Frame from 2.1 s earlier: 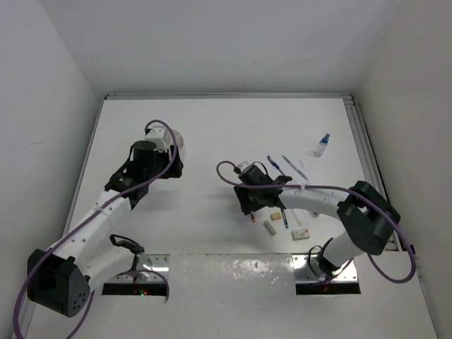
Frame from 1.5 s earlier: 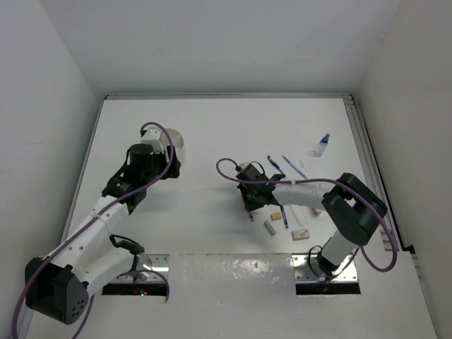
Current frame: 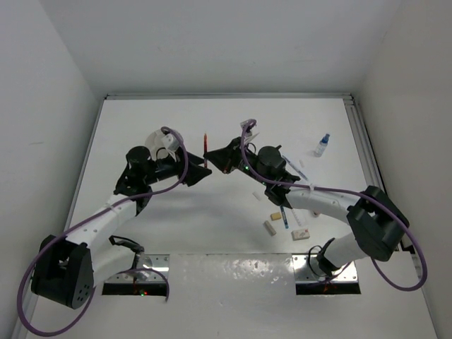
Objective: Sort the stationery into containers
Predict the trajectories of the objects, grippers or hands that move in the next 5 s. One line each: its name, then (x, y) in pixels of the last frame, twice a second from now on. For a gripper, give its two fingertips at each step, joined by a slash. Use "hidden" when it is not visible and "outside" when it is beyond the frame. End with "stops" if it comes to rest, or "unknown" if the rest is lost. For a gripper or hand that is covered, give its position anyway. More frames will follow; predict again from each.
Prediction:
red pen: (206, 153) (206, 155) (205, 157) (197, 160) (187, 164) (178, 168) (176, 170) (176, 170) (182, 172) (189, 172) (191, 163)
clear pinkish pen cap: (257, 196) (257, 196) (257, 196) (257, 196) (257, 196) (257, 196) (257, 196) (256, 195) (238, 168) (216, 134) (209, 138)
robot's left gripper: (205, 161)/(211, 171) (209, 165)/(212, 171) (209, 165)/(212, 170) (207, 167)/(209, 168) (186, 168)/(188, 169) (179, 172)/(181, 173) (178, 174)/(180, 175) (178, 172)/(180, 173) (189, 181)/(190, 183) (192, 178)/(193, 180) (193, 167)/(194, 169)
robot's right gripper: (206, 153)/(206, 152) (206, 158)/(207, 157) (204, 158)/(205, 158) (204, 161)/(207, 160) (240, 169)/(256, 161) (256, 187)/(261, 185) (255, 199)/(261, 195) (256, 193)/(257, 192) (244, 138)/(245, 138) (217, 130)/(218, 130) (211, 134)/(211, 134)

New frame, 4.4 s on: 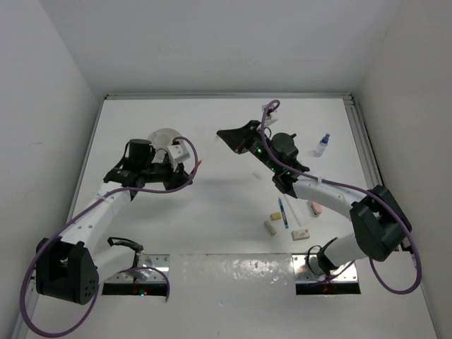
red pen: (189, 174) (190, 165) (191, 161) (192, 160) stops
clear pinkish pen cap: (218, 135) (210, 137) (207, 137) (205, 137) stops
robot's left gripper: (192, 179)/(193, 181) (193, 168)/(194, 170) (193, 167)/(194, 169) (193, 165)/(195, 167) (193, 165)/(195, 167) (194, 165)/(195, 167) stops
robot's right gripper: (220, 130)/(221, 130) (212, 133)/(213, 133) (209, 133)/(210, 133) (206, 132)/(207, 132) (205, 132)/(206, 132) (203, 133)/(204, 133) (204, 131)/(205, 131) (205, 131)/(206, 131) (205, 132)/(206, 132) (204, 136)/(205, 136) (202, 136)/(203, 136)

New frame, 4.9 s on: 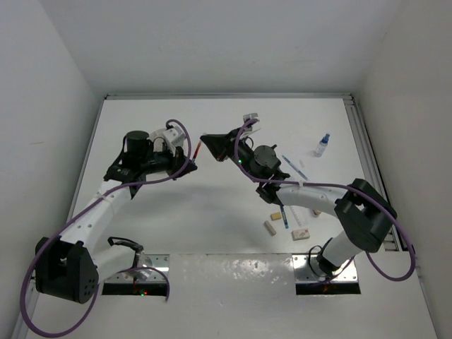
red pen: (194, 158) (196, 158) (196, 157) (197, 158) (197, 159) (196, 160) (196, 160) (191, 145) (188, 134) (190, 139) (192, 144)
clear pinkish pen cap: (202, 138) (203, 139) (204, 139) (204, 139) (203, 141) (202, 142) (199, 143) (193, 127) (188, 115) (191, 122) (194, 129)
robot's left gripper: (196, 165)/(197, 166) (198, 164)/(199, 165) (198, 164)/(199, 165) (199, 163)/(200, 164) (198, 164)/(200, 165) (198, 166)/(199, 167) (197, 166)/(199, 167) (192, 136)/(193, 138) (192, 136)/(193, 138) (192, 139)/(194, 141) (196, 152)/(197, 154)
robot's right gripper: (203, 136)/(204, 136) (202, 136)/(203, 136) (204, 137)/(205, 137) (204, 139)/(205, 138) (204, 140)/(205, 140) (202, 143)/(203, 142) (200, 144)/(201, 143) (204, 207)/(204, 206) (206, 193)/(207, 193) (209, 166)/(219, 159) (195, 144)/(206, 133)

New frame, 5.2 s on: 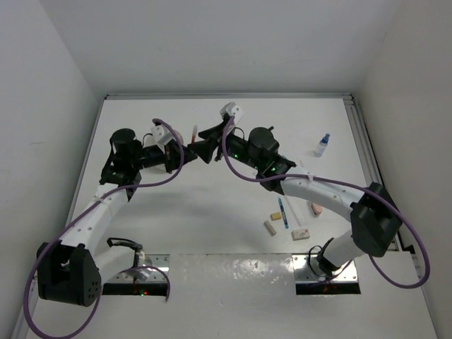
red pen: (193, 146) (189, 141) (184, 135) (179, 128) (178, 136) (179, 142) stops
clear pinkish pen cap: (195, 131) (191, 126) (186, 120) (181, 114) (178, 123) (179, 130) stops
robot's left gripper: (196, 153)/(197, 155) (192, 147)/(198, 159) (147, 141)/(174, 148) (119, 155)/(148, 149) (117, 153)/(146, 147) (118, 154)/(147, 148) (118, 151)/(147, 145) (128, 143)/(151, 142) (146, 145)/(166, 146) stops
robot's right gripper: (189, 143)/(198, 133) (189, 139)/(190, 138) (184, 107)/(185, 106) (178, 122)/(179, 121) (176, 133)/(177, 133) (174, 138)/(180, 135) (175, 138)/(187, 132) (226, 143)/(232, 140) (281, 201)/(286, 200) (284, 206)/(289, 205) (279, 203)/(284, 202)

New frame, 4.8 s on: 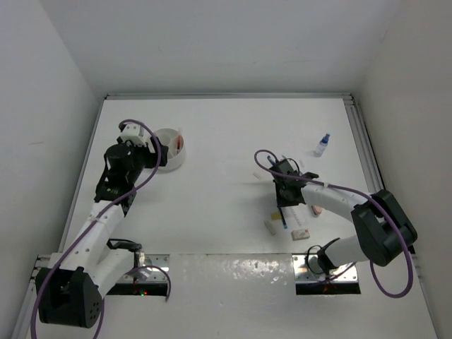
teal blue pen: (282, 213) (284, 213) (283, 213) (258, 179) (214, 150) (196, 147) (193, 150) (182, 152) (169, 156) (167, 159) (166, 160)
robot's left gripper: (146, 145)/(166, 146) (146, 145)/(166, 146) (144, 144)/(165, 145) (166, 145)/(185, 154) (193, 157)/(205, 172) (192, 151)/(201, 159) (195, 151)/(198, 154) (188, 153)/(190, 154) (172, 159)/(174, 160) (170, 161)/(172, 161) (168, 161)/(170, 161)
robot's right gripper: (281, 204)/(286, 203) (277, 205)/(283, 204) (281, 203)/(282, 203) (279, 173)/(280, 173) (212, 139)/(213, 139) (196, 136)/(197, 136) (194, 141)/(194, 140) (198, 152)/(213, 146) (249, 157)/(258, 152) (254, 180)/(261, 174) (255, 172)/(257, 171)

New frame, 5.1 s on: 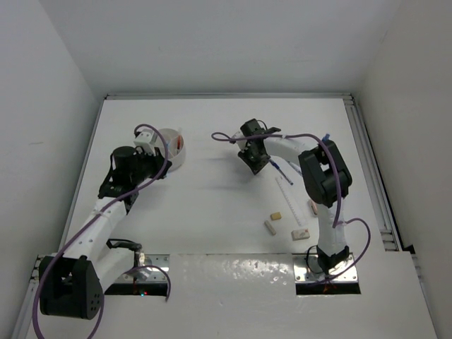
teal blue pen: (166, 160) (166, 160) (178, 167) (183, 167) (184, 165) (183, 163) (183, 162) (184, 163) (186, 164) (186, 157) (186, 158)
clear pen cap: (257, 175) (259, 174) (247, 134) (211, 128) (195, 133) (191, 138) (190, 141) (190, 137) (192, 130) (193, 132) (194, 133)
robot's left gripper: (168, 161)/(170, 162) (168, 162)/(170, 162) (182, 168)/(184, 169) (187, 171)/(188, 173) (187, 168)/(188, 169) (186, 166)/(188, 167) (186, 165)/(187, 167) (186, 165)/(187, 167) (188, 167)/(190, 169) (191, 159)/(192, 161) (190, 162)/(192, 164)
robot's right gripper: (256, 173)/(259, 170) (260, 172)/(260, 171) (247, 131)/(248, 131) (204, 124)/(205, 124) (196, 132)/(197, 132) (193, 136)/(194, 136) (191, 138)/(191, 138) (191, 134)/(192, 134) (194, 125)/(195, 125) (194, 130)/(195, 130) (196, 129)/(196, 129)

